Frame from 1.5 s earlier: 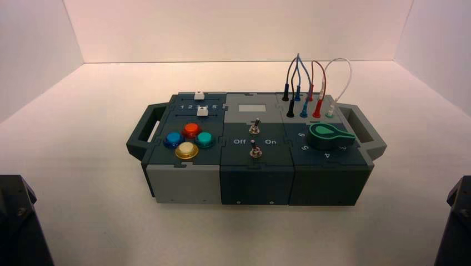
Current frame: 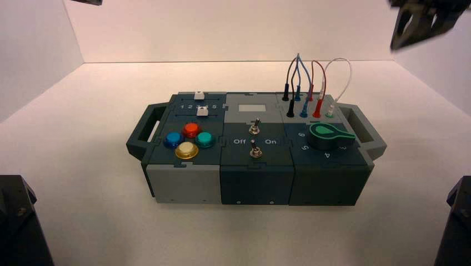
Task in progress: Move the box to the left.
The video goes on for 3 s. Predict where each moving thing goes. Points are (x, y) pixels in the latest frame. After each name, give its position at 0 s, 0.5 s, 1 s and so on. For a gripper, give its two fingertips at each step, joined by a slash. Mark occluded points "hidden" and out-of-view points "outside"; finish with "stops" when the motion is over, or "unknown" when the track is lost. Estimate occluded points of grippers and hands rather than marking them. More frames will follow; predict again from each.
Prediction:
control box with buttons and wires: (257, 147) (257, 147) (257, 147) (241, 147) (204, 149) (172, 151) (141, 153)
robot's left gripper: outside (100, 13)/(100, 13) (98, 21)/(98, 21) (96, 21)/(96, 21) (97, 24)/(98, 24) (99, 27)/(99, 27) (100, 27)/(100, 27)
robot's right gripper: (404, 44)/(404, 45) (400, 94)/(401, 94) (386, 123)/(386, 123) (363, 125)/(363, 125) (319, 132)/(319, 132) (268, 136)/(269, 136) (276, 120)/(277, 120)

